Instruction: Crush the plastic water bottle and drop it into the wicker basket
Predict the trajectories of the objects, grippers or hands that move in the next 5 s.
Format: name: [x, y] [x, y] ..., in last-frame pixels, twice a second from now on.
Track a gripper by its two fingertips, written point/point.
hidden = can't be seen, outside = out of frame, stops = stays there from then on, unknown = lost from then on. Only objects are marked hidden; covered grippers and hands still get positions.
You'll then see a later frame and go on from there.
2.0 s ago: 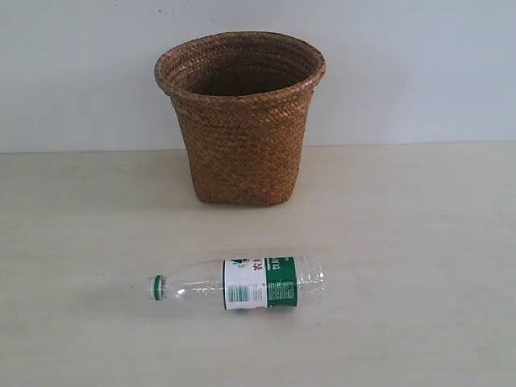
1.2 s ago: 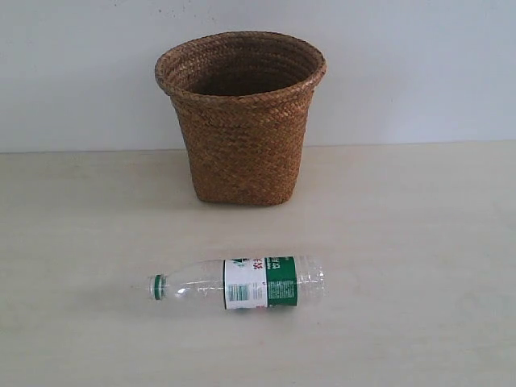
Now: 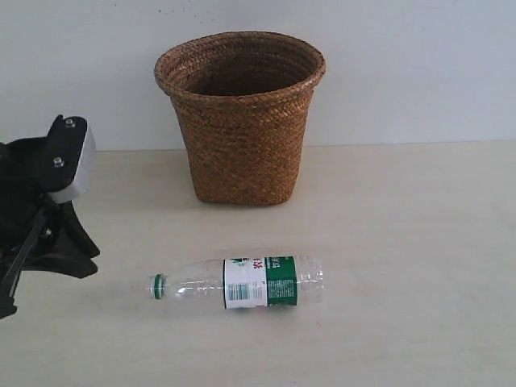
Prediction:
robot's left gripper: [94, 255]/[91, 268] [135, 254]/[129, 313] [158, 272]/[155, 328] [170, 269]/[174, 319] [168, 286]/[170, 310] stops
robot's right gripper: outside outside outside outside outside outside outside outside outside [512, 69]/[512, 69] [438, 192]/[438, 192]

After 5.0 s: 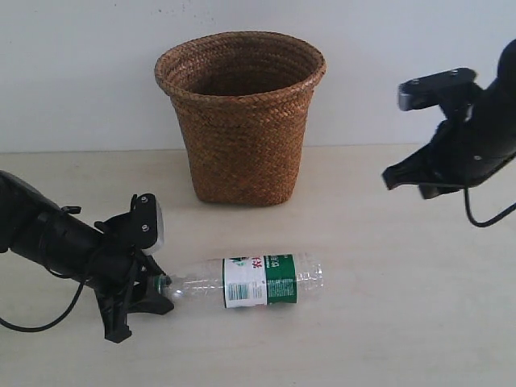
robot's right gripper: [438, 192]/[438, 192] [290, 243]/[290, 243] [282, 266]/[282, 266] [275, 293]/[275, 293] [273, 309]/[273, 309] [270, 279]/[270, 279] [232, 284]/[232, 284] [235, 307]/[235, 307] [236, 274]/[236, 274] [336, 232]/[336, 232] [440, 206]/[440, 206]

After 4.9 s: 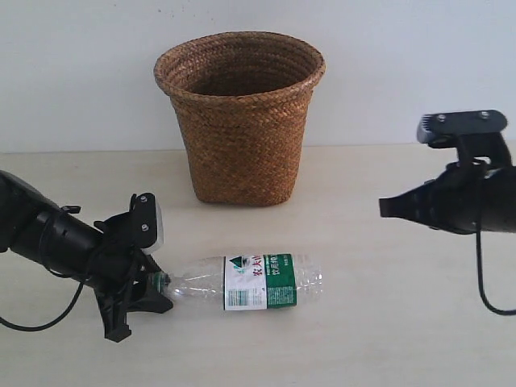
clear plastic water bottle: [242, 282] [242, 281] [243, 279] [244, 273] [250, 256] [241, 128] [232, 18] [231, 47] hidden hidden hidden
robot's left gripper: [167, 285]/[168, 308] [167, 285]/[168, 308] [167, 281]/[169, 304] [167, 274]/[170, 296] [172, 268]/[175, 290] [182, 239]/[187, 259] [165, 53]/[183, 55] [162, 18]/[216, 3] [145, 16]/[147, 15] outside outside
robot's right gripper: [413, 210]/[414, 210] [499, 210]/[499, 210] outside outside outside outside stops

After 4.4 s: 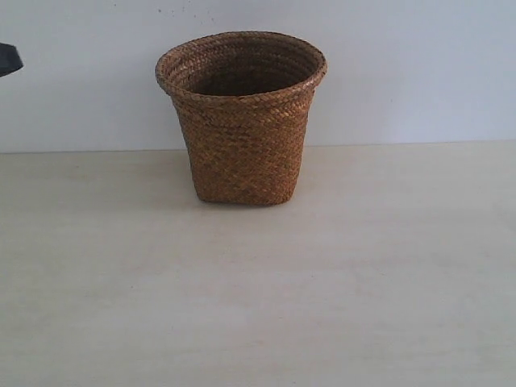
robot's left gripper: [16, 55]/[19, 53] outside outside outside outside outside outside outside stops

